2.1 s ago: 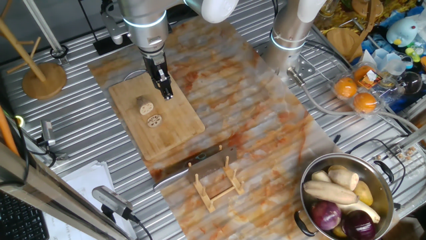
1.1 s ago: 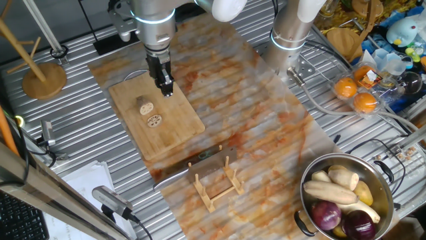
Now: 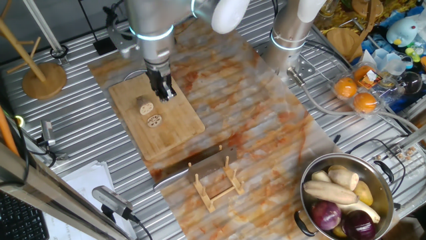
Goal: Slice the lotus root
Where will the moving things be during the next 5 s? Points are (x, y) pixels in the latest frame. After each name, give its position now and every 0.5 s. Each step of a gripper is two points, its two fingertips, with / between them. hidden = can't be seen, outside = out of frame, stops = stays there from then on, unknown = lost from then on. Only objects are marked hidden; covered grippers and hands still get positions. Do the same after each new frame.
gripper: (163, 101)/(163, 101) (159, 105)/(159, 105) (153, 110)/(153, 110) (154, 110)/(154, 110) (157, 122)/(157, 122) (156, 131)/(156, 131) (154, 135)/(154, 135) (156, 135)/(156, 135) (170, 147)/(170, 147) (174, 151)/(174, 151) (177, 151)/(177, 151)

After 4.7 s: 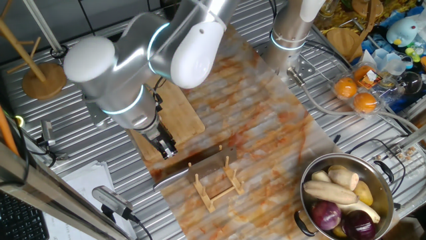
gripper: (174, 151)/(174, 151) (177, 151)/(177, 151) (192, 157)/(188, 153) (197, 163)/(194, 159) (202, 162)/(199, 158) (203, 166)/(201, 162) (205, 169)/(202, 164) (206, 171)/(203, 166) stops

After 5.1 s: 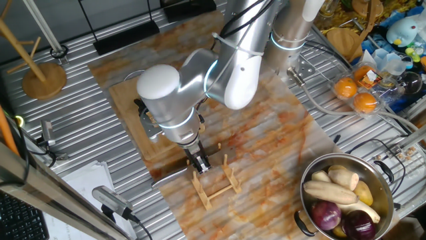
steel cleaver: (200, 164) (198, 161) (196, 153) (181, 139) (162, 123) (162, 122) (150, 109) (138, 96) (132, 89) stops
gripper: (205, 170)/(204, 168) (202, 166)/(202, 165) (200, 157)/(200, 157) (186, 139)/(186, 139) (167, 126)/(166, 126) (166, 125)/(166, 125) (155, 113)/(155, 113) (141, 96)/(141, 96) (139, 92)/(139, 92) (138, 92)/(138, 92) (135, 95)/(135, 95)

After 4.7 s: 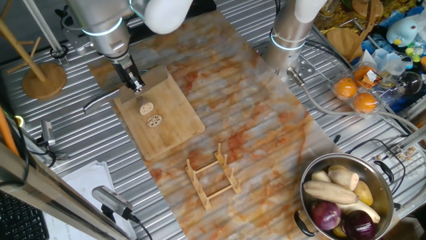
gripper: (138, 92)/(138, 92) (136, 96)/(136, 96) (138, 99)/(138, 99) (141, 97)/(141, 97) (143, 98)/(143, 98) stops

